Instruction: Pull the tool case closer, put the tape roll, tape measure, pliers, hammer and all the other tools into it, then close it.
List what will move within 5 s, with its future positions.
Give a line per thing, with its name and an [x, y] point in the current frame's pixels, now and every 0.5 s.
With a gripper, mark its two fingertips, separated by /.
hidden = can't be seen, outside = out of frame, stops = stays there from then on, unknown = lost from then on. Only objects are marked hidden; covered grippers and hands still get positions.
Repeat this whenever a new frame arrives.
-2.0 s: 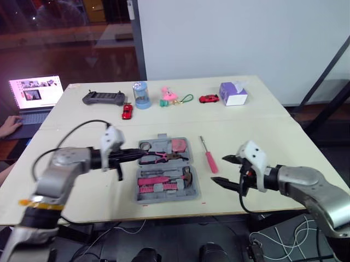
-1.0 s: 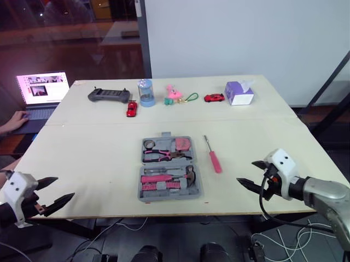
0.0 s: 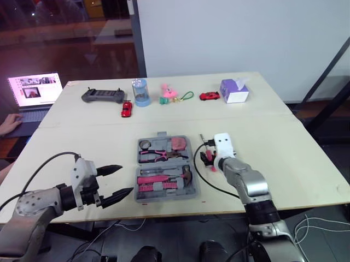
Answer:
pink-handled screwdriver: [209, 154] [210, 158] [211, 165] [211, 179] [212, 185] [212, 185] [215, 186] [219, 186] [216, 182] [215, 177] [213, 171]
left gripper: [123, 166]/[134, 188] [122, 169]/[133, 190] [121, 170]/[132, 193] [119, 169]/[128, 192] [122, 169]/[130, 193] [127, 169]/[135, 192] [129, 166]/[137, 189] [128, 165]/[139, 187] [128, 165]/[139, 187] stops
right gripper: [215, 154]/[202, 156] [215, 159]/[206, 160] [214, 165]/[208, 167] [214, 179]/[203, 181] [214, 168]/[203, 180] [217, 160]/[208, 178] [225, 181]/[210, 185] [220, 182]/[215, 184] [217, 178]/[212, 180] [215, 172]/[211, 174] [212, 166]/[210, 169]

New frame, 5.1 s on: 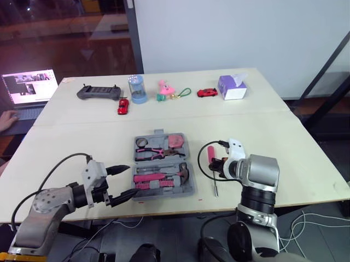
pink-handled screwdriver: [213, 170] [212, 170] [211, 170] [209, 171] [189, 170] [169, 170] [163, 180] [156, 191] [157, 192] stops
left gripper: [131, 167]/[139, 189] [129, 165]/[138, 187] [127, 163]/[137, 185] [125, 161]/[135, 183] [116, 168]/[124, 192] [108, 176]/[114, 201] [106, 178]/[113, 204] [105, 180]/[112, 207] stops
right gripper: [212, 165]/[209, 168] [211, 167]/[209, 169] [211, 169]/[208, 170] [211, 171]/[207, 172] [192, 169]/[189, 172] [173, 168]/[172, 173] [165, 178]/[165, 183] [158, 188]/[158, 193] [159, 189]/[159, 194] [157, 190]/[157, 195] [155, 189]/[155, 194]

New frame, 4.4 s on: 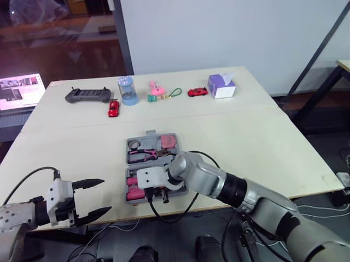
grey tool case: [156, 168] [156, 168] [156, 168] [156, 168] [156, 169] [156, 169] [157, 171] [158, 176] [158, 181] [160, 181] [162, 180]
pink-handled screwdriver: [155, 193] [156, 194] [156, 194] [156, 194] [156, 194] [156, 194] [157, 196] [158, 202] [159, 208] stops
left gripper: [105, 181]/[112, 206] [104, 181]/[112, 207] [104, 181]/[112, 206] [104, 179]/[112, 204] [113, 175]/[117, 192] [125, 169]/[124, 178] [132, 168]/[128, 172] [132, 173]/[129, 176] [133, 178]/[130, 180] [134, 177]/[132, 180] [135, 176]/[133, 178]
right gripper: [157, 191]/[157, 195] [156, 189]/[155, 194] [154, 189]/[154, 193] [154, 190]/[154, 194] [162, 181]/[162, 184] [172, 169]/[173, 172] [179, 163]/[180, 166] [179, 167]/[180, 170] [180, 171]/[181, 174] [182, 171]/[183, 175] [185, 171]/[186, 174]

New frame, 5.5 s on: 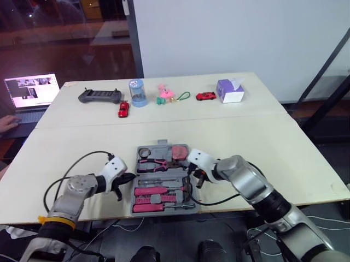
grey tool case: [164, 180] [164, 180] [164, 180] [162, 180] [160, 179] [158, 178] [158, 179] [158, 180] [157, 178] [156, 178] [157, 182]
left gripper: [136, 175]/[135, 177] [140, 185]/[139, 187] [149, 193]/[148, 196] [147, 193]/[146, 196] [146, 193]/[145, 196] [143, 193]/[142, 196] [141, 194]/[139, 197] [141, 194]/[140, 197] [140, 195]/[139, 197] [133, 194]/[132, 197] [117, 191]/[116, 193]
right gripper: [188, 171]/[189, 174] [190, 166]/[190, 169] [184, 157]/[185, 159] [174, 153]/[176, 155] [169, 146]/[171, 149] [169, 142]/[171, 145] [173, 142]/[175, 145] [171, 145]/[173, 148] [163, 149]/[165, 152] [165, 148]/[167, 152] [173, 153]/[172, 162]

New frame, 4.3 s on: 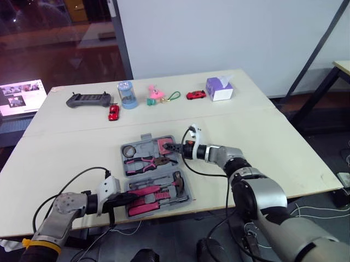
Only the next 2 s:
grey tool case: [156, 177] [156, 181] [157, 184] [159, 188] [161, 191]
left gripper: [139, 195]/[138, 198] [123, 192]/[122, 195] [107, 190]/[106, 191] [95, 187]/[94, 189] [88, 186]/[87, 187]
right gripper: [162, 146]/[165, 148] [170, 151]/[170, 158] [177, 155]/[175, 168] [190, 160]/[186, 177] [210, 163]/[205, 184]

